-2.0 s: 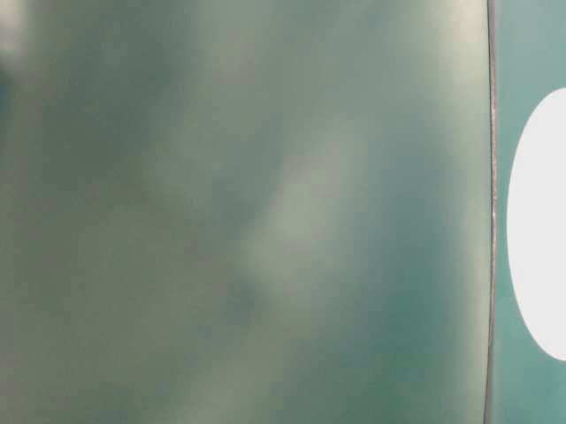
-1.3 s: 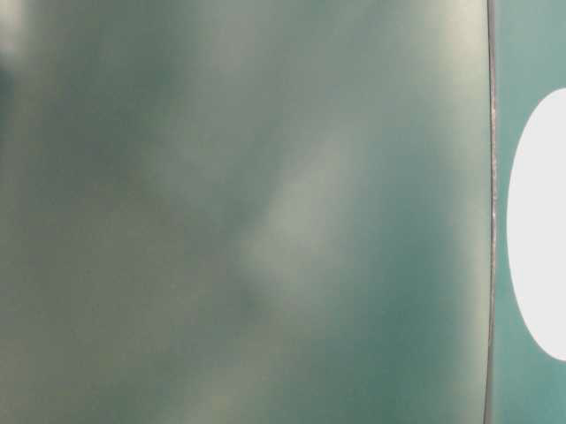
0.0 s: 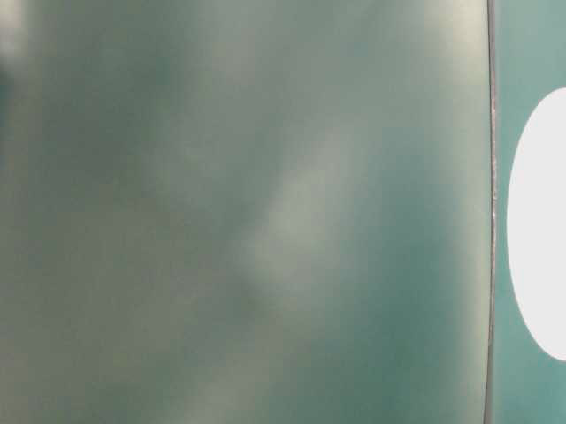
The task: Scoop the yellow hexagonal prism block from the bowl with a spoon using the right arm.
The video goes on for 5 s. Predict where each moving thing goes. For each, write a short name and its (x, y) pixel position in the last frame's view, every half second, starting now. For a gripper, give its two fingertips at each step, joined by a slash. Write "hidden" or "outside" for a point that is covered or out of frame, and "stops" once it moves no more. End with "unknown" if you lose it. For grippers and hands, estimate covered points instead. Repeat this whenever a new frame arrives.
red plastic spoon: hidden hidden hidden hidden hidden hidden hidden (558, 54) (517, 65) (478, 92) (502, 118)
robot's right gripper: outside outside outside outside outside outside outside outside outside (411, 26)/(413, 51) (451, 83)/(444, 101)

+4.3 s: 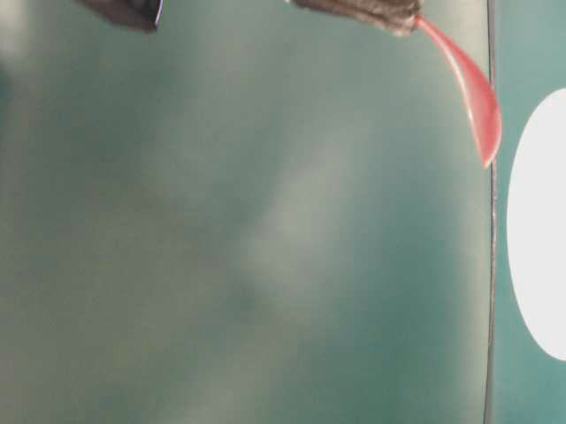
red plastic spoon: (469, 81) (492, 107) (508, 128) (508, 121) (509, 115) (513, 148) (518, 179) (524, 160) (524, 172) (487, 205) (409, 193)
yellow hexagonal block: hidden hidden hidden hidden hidden hidden hidden hidden hidden (474, 277) (407, 244)
robot's right gripper: (418, 4)/(419, 29) (438, 62)/(434, 85) (455, 97)/(448, 110) (477, 102)/(468, 112) (516, 105)/(502, 114) (542, 127)/(525, 133) (525, 193)/(508, 190) (546, 196)/(525, 192) (542, 172)/(521, 170) (506, 166)/(487, 168) (388, 144)/(381, 151)

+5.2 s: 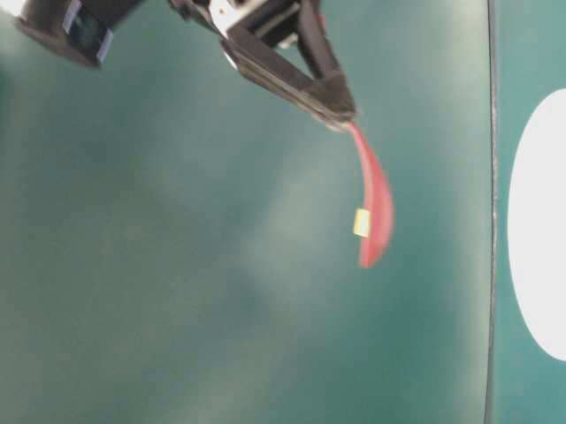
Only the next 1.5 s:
red plastic spoon: (368, 177) (324, 159) (343, 155) (362, 151)
yellow hexagonal block: (363, 223) (317, 198) (336, 193) (356, 188)
robot's right gripper: (360, 120)/(354, 130) (309, 89)/(309, 102) (332, 85)/(329, 99) (348, 78)/(343, 93)

